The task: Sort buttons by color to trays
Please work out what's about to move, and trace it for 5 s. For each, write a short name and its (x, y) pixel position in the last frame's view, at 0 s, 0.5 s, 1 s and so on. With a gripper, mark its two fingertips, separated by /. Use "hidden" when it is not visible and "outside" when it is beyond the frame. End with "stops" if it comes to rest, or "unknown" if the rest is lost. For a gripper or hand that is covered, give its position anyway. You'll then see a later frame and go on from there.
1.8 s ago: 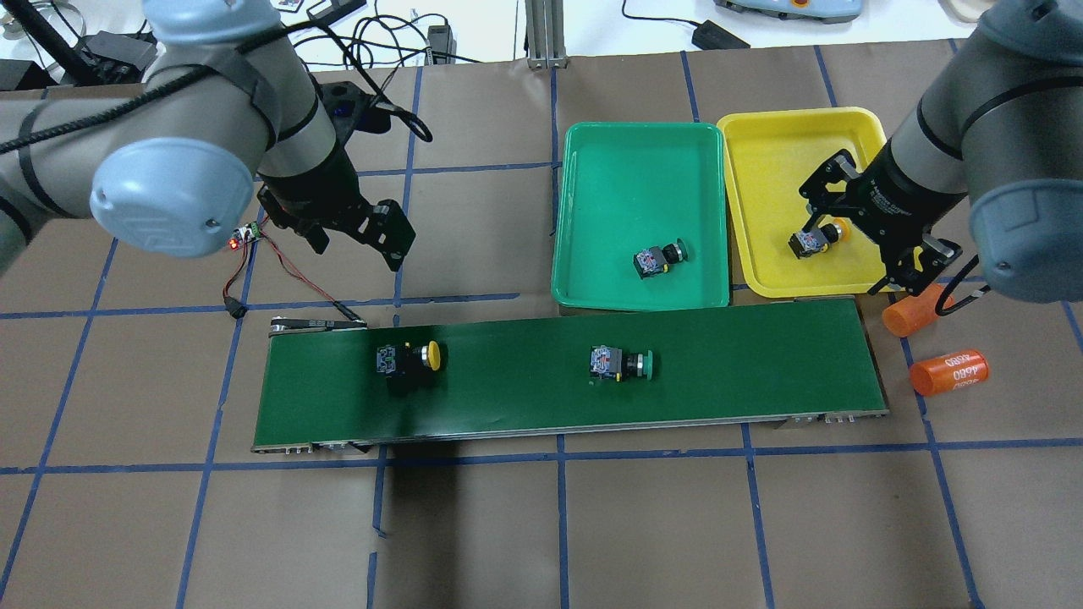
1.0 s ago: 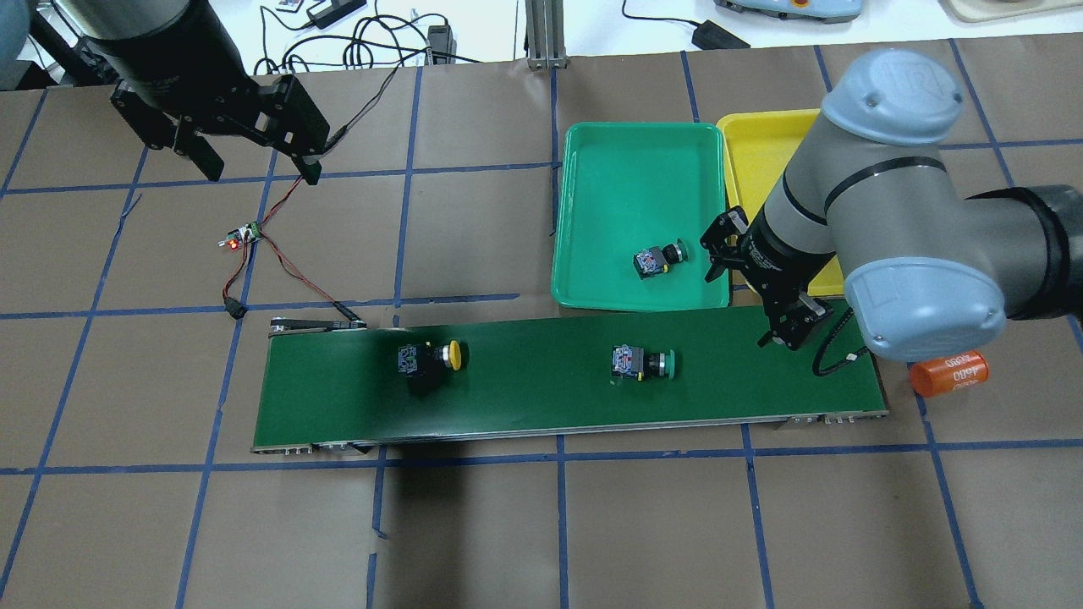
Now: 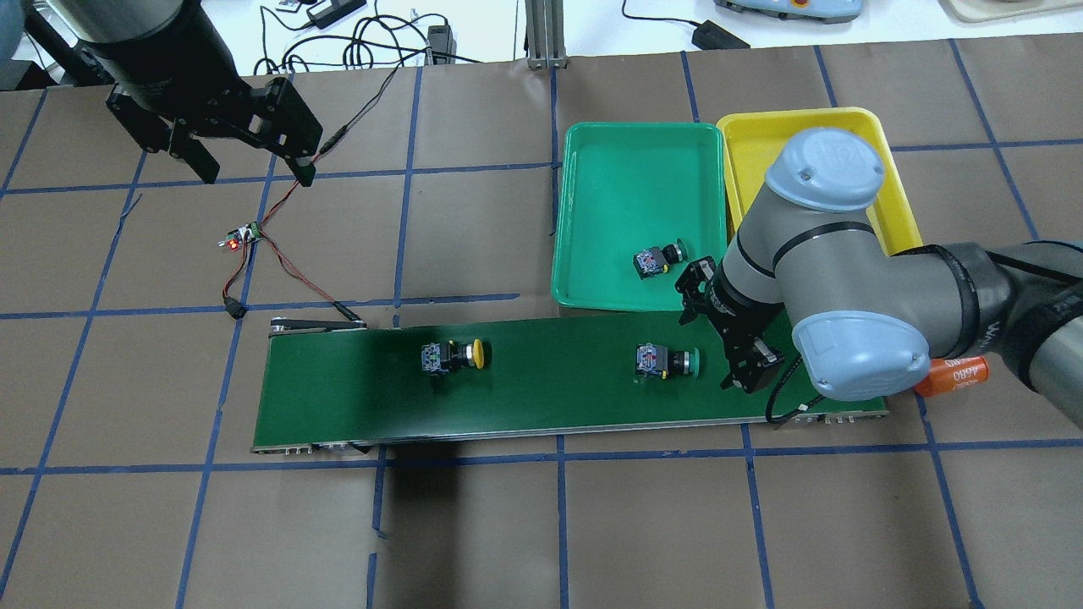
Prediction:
green-capped push button: (667, 362) (681, 360) (693, 360) (704, 364) (698, 325) (684, 268) (671, 210) (645, 227) stops
yellow-capped push button: (452, 355) (466, 355) (479, 354) (492, 354) (506, 353) (520, 351) (534, 350) (550, 350) (563, 348) (578, 348) (591, 347)
robot's right gripper: (688, 323)/(726, 382) (687, 326)/(723, 384) (688, 329)/(724, 386) (693, 348)/(719, 386) (699, 338)/(718, 363) (688, 269)/(706, 294) (664, 197)/(680, 221) (648, 183)/(667, 213) (652, 178)/(688, 229) (687, 211)/(733, 268) (703, 248)/(750, 305)

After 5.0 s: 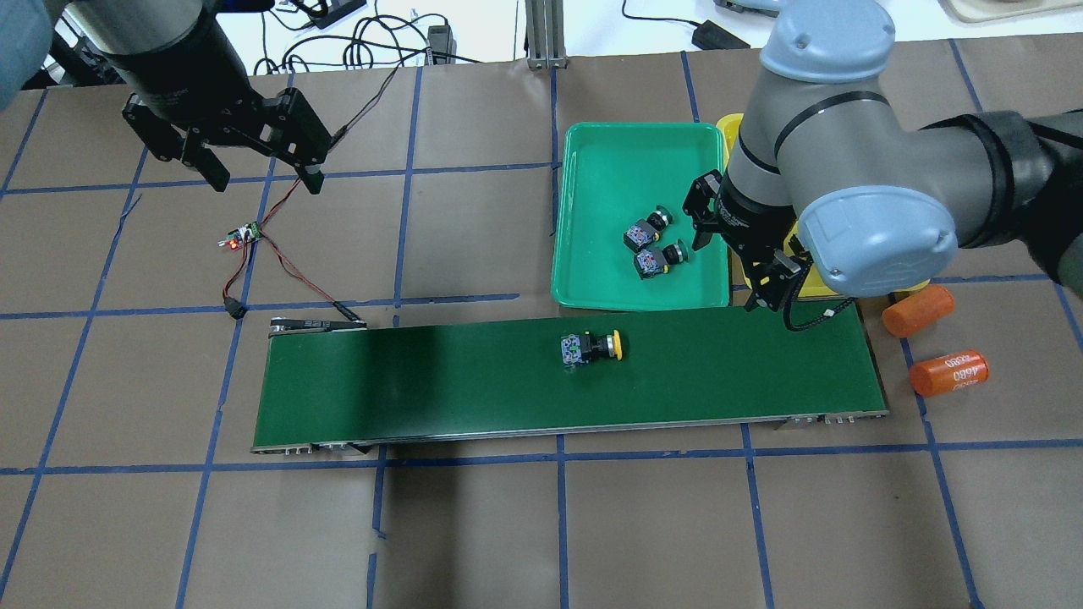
yellow-capped push button: (591, 347) (601, 347) (618, 345) (632, 345) (648, 344) (658, 343) (672, 339) (688, 333) (710, 316) (774, 221) (780, 203)
robot's right gripper: (703, 248)/(750, 304) (702, 254)/(748, 310) (694, 280)/(736, 337) (676, 295)/(714, 353) (665, 305)/(702, 363) (664, 310)/(700, 367) (665, 315)/(698, 367) (673, 327)/(689, 350) (716, 288)/(734, 310) (772, 206)/(791, 226) (783, 176)/(811, 199)

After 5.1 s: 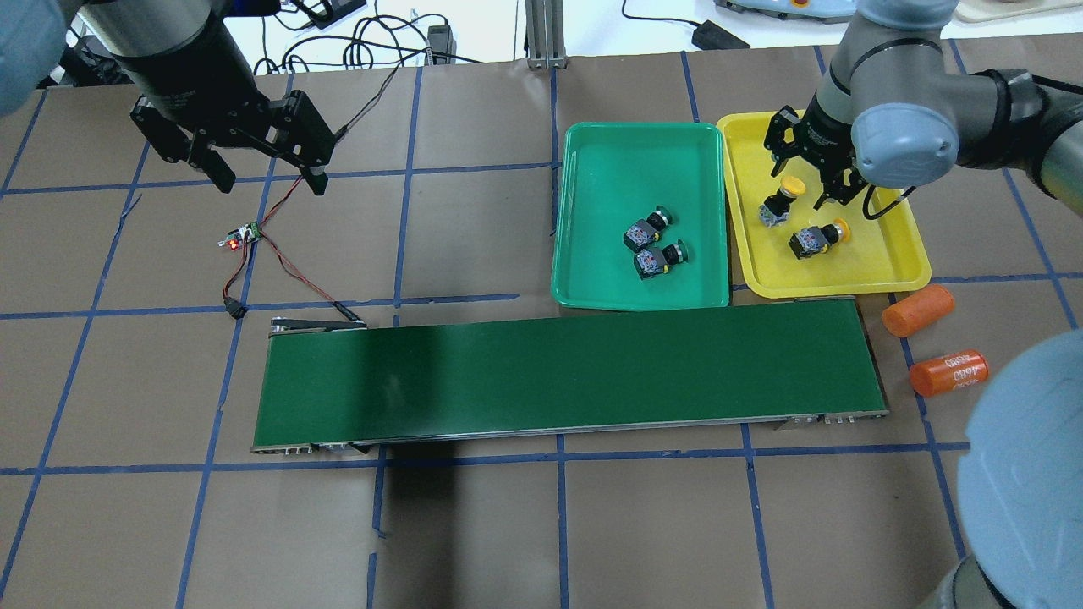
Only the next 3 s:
robot's right gripper: (782, 173)/(818, 201) (809, 169)/(877, 209) (834, 219)/(934, 252) (785, 287)/(890, 294) (775, 277)/(876, 266) (776, 257)/(875, 246) (761, 270)/(857, 262)

